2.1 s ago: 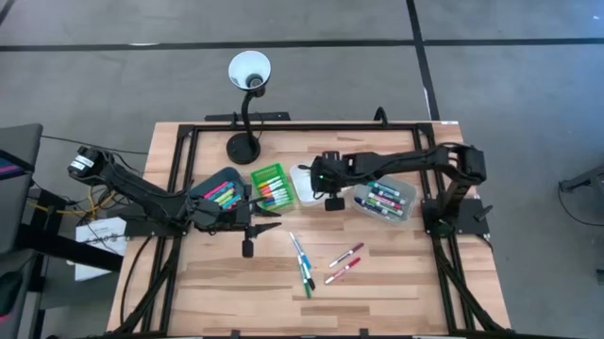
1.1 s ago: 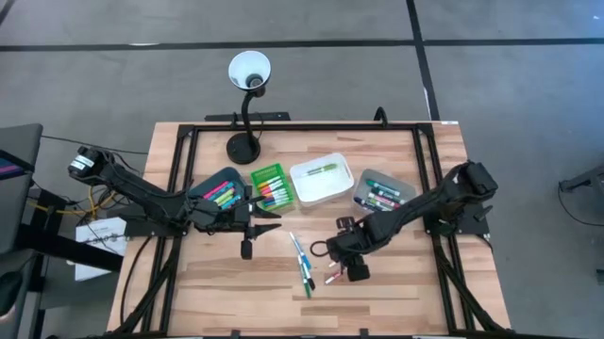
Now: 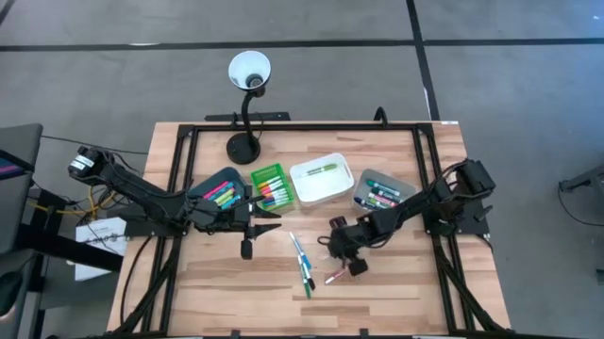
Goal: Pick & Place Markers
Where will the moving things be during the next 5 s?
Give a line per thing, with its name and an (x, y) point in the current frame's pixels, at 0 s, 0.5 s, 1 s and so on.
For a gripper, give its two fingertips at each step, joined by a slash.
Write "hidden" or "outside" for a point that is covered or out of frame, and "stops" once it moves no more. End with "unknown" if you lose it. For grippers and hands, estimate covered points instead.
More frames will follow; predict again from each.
red-capped marker: (343, 270) (343, 270) (343, 270) (343, 270) (343, 270) (343, 270) (342, 270) (337, 265) (324, 231) (326, 174) (323, 175)
robot's left gripper: (282, 218)/(282, 225) (282, 218)/(282, 224) (282, 217)/(282, 224) (282, 217)/(282, 224) (282, 226)/(281, 233) (302, 247)/(300, 254) (307, 230)/(307, 237) stops
robot's right gripper: (335, 253)/(334, 252) (311, 181)/(311, 180) (318, 186)/(318, 183) (318, 188)/(317, 183) (330, 207)/(327, 197) (363, 249)/(360, 242) (349, 270)/(346, 263) (342, 268)/(340, 263) (324, 228)/(324, 226) (327, 179)/(327, 177) (322, 190)/(322, 186)

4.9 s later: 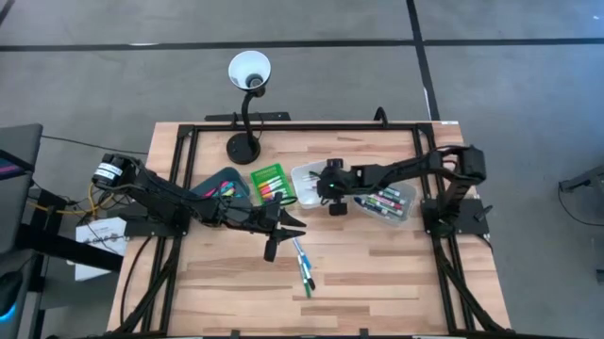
blue-capped marker: (300, 250) (300, 250) (300, 250) (300, 250) (300, 250) (303, 244) (309, 215) (314, 195) (317, 191) (320, 193) (321, 199)
robot's left gripper: (306, 227)/(306, 233) (306, 227)/(305, 234) (303, 243)/(302, 249) (306, 252)/(305, 258) (299, 242)/(298, 247) (298, 242)/(297, 246) (302, 230)/(303, 231) (312, 182)/(312, 183) (310, 185)/(312, 188) (317, 180)/(319, 186) (309, 254)/(307, 261)
robot's right gripper: (323, 189)/(323, 186) (323, 190)/(323, 183) (344, 216)/(344, 208) (342, 241)/(340, 233) (339, 234)/(338, 226) (339, 234)/(338, 226) (339, 234)/(338, 226) (339, 228)/(339, 221) (338, 225)/(338, 217) (338, 225)/(338, 217) (336, 234)/(337, 226)

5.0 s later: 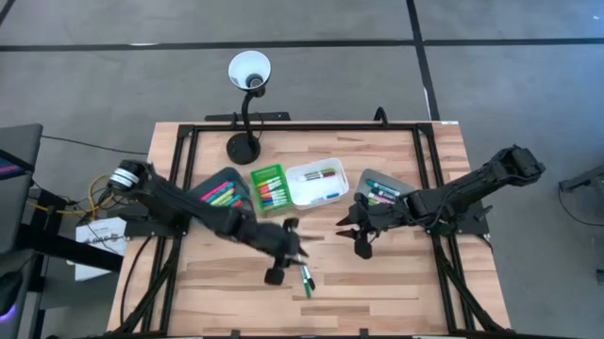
dark green-capped marker: (304, 277) (304, 275) (305, 273) (309, 266) (316, 240) (313, 183) (318, 179) (318, 179) (318, 179) (318, 179) hidden
short black-capped marker: (309, 276) (310, 275) (311, 274) (320, 256) (324, 252) (324, 252) (324, 252) (324, 252) hidden hidden hidden
robot's left gripper: (309, 254)/(307, 261) (307, 261)/(304, 272) (300, 260)/(297, 270) (293, 264)/(293, 265) (304, 246)/(304, 248) (306, 189)/(306, 189) (305, 182)/(305, 183) (298, 192)/(298, 192) (282, 198)/(282, 198) (282, 203)/(282, 204) (261, 233)/(261, 234)
robot's right gripper: (336, 234)/(337, 226) (336, 235)/(336, 228) (336, 235)/(336, 227) (336, 235)/(336, 227) (337, 235)/(337, 227) (337, 232)/(337, 224) (336, 224)/(337, 217) (321, 246)/(322, 239) (318, 250)/(320, 244) (311, 248)/(311, 246) (265, 195)/(266, 192)

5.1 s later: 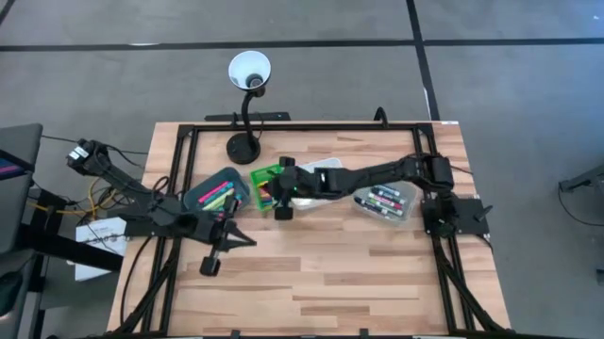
robot's left gripper: (257, 241)/(257, 241) (259, 235)/(259, 235) (260, 218)/(260, 218) (224, 202)/(224, 202) (214, 201)/(214, 202) (220, 202)/(220, 202) (226, 207)/(226, 207) (227, 207)/(227, 207) (234, 212)/(234, 212) (242, 216)/(242, 216) (232, 205)/(232, 205)
robot's right gripper: (264, 190)/(264, 187) (260, 190)/(260, 186) (268, 189)/(269, 179) (339, 190)/(339, 183) (377, 192)/(376, 185) (390, 193)/(390, 187) (385, 196)/(384, 191) (380, 198)/(380, 193) stops

